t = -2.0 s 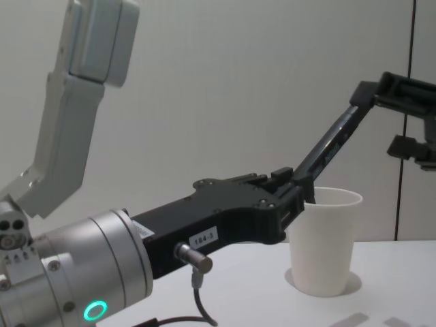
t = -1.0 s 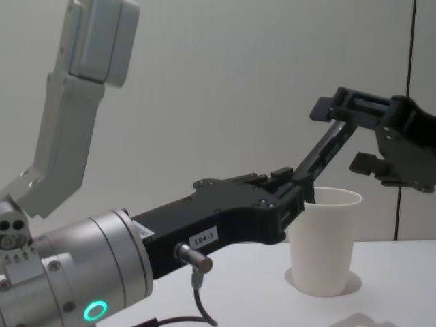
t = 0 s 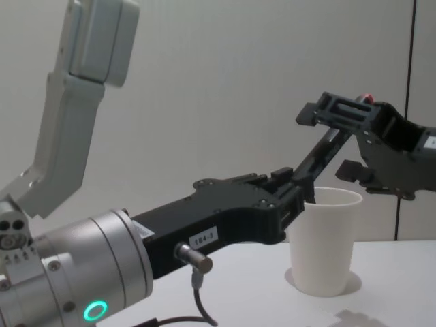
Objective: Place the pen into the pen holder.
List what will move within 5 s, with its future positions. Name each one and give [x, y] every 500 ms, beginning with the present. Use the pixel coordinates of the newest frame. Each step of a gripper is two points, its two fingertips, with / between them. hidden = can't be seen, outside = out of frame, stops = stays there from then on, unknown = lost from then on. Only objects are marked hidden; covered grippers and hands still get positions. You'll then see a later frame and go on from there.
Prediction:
black marker pen with red ends: [320, 154] [320, 154] [320, 154] [318, 167] [315, 181] [313, 191] [313, 190] [321, 180] [334, 162] [343, 142] [351, 131]
left gripper: [287, 175]/[306, 183] [287, 175]/[306, 183] [287, 175]/[306, 183] [285, 175]/[310, 184] [283, 175]/[314, 185] [278, 174]/[320, 186] [266, 173]/[336, 191] stops
right gripper: [302, 117]/[342, 170] [301, 115]/[341, 169] [305, 123]/[333, 161] [309, 127]/[331, 156] [313, 132]/[329, 152] [317, 135]/[327, 148] [317, 134]/[327, 146] [327, 125]/[337, 138] [342, 111]/[352, 123] [351, 95]/[362, 107] [357, 87]/[367, 99]

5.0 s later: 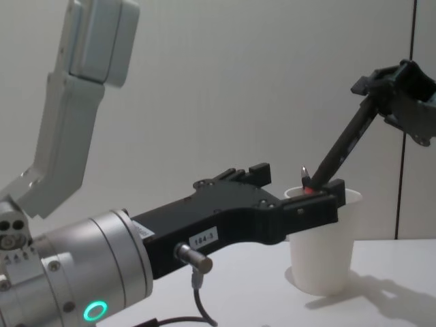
black marker pen with red ends: [351, 131] [356, 131] [358, 133] [357, 136] [357, 141] [341, 212] [320, 222] [315, 224] stops
left gripper: [264, 173]/[339, 192] [264, 173]/[339, 192] [264, 173]/[339, 192] [264, 173]/[339, 192] [264, 173]/[339, 192] [264, 173]/[339, 192] [264, 173]/[339, 192] [264, 173]/[339, 192] [264, 173]/[339, 192] [260, 172]/[333, 191] [221, 166]/[289, 185]
right gripper: [357, 87]/[367, 99] [361, 87]/[371, 99] [360, 90]/[371, 100] [355, 95]/[367, 102] [346, 101]/[360, 103] [330, 108]/[352, 112] [315, 109]/[343, 114] [307, 110]/[338, 116] [311, 104]/[343, 109] [327, 90]/[361, 97] [345, 126]/[402, 126]

